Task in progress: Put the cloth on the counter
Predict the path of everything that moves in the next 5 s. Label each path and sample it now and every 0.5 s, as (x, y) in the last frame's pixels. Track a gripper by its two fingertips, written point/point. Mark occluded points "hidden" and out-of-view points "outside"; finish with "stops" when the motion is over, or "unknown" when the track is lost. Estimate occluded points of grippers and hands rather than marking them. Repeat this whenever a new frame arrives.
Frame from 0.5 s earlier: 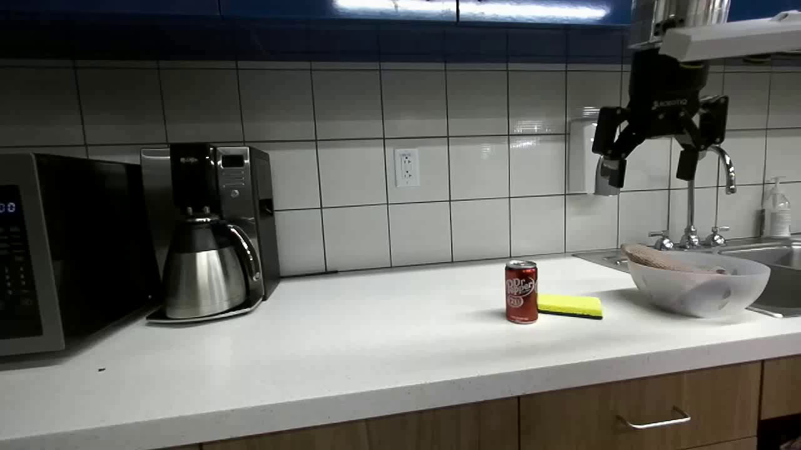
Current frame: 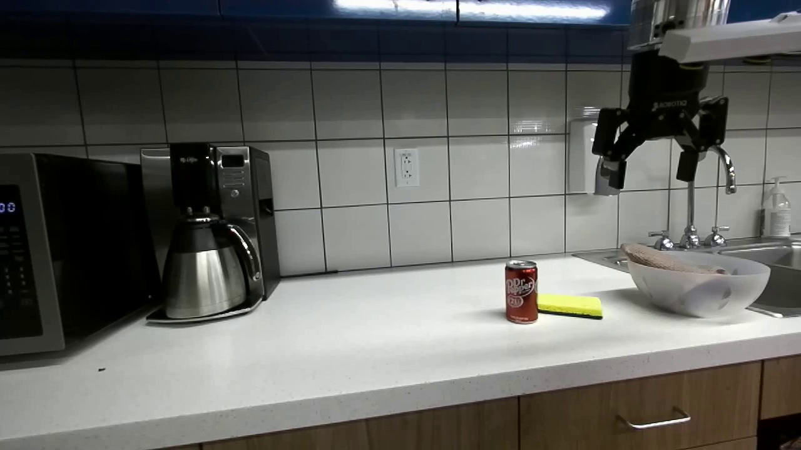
gripper: (679, 179)/(619, 187) (679, 180)/(619, 188) (672, 189)/(616, 198) (708, 202)/(656, 211) (733, 213)/(686, 222) (722, 229)/(682, 234) (708, 253)/(672, 258) (692, 273)/(661, 278) (684, 278)/(660, 282) (674, 282)/(665, 284) (671, 280)/(668, 280)

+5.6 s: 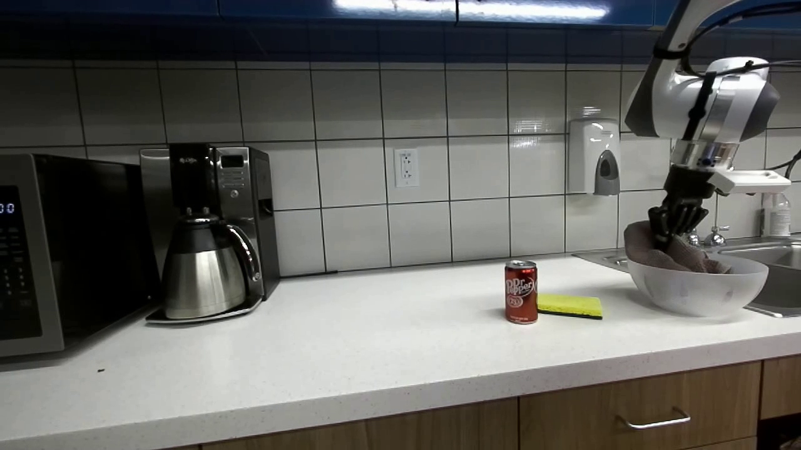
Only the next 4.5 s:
brown cloth: (673, 259) (643, 242) (612, 226) (583, 219) (559, 232) (549, 254) (544, 264) (539, 270) stops
gripper: (666, 251)/(662, 252) (658, 221)/(655, 221) (628, 197)/(624, 197) (587, 201)/(583, 201) (565, 218)/(562, 218) (555, 241)/(552, 241) (551, 250)/(542, 251) (558, 241)/(537, 243) (563, 234)/(540, 234) (571, 224)/(545, 222)

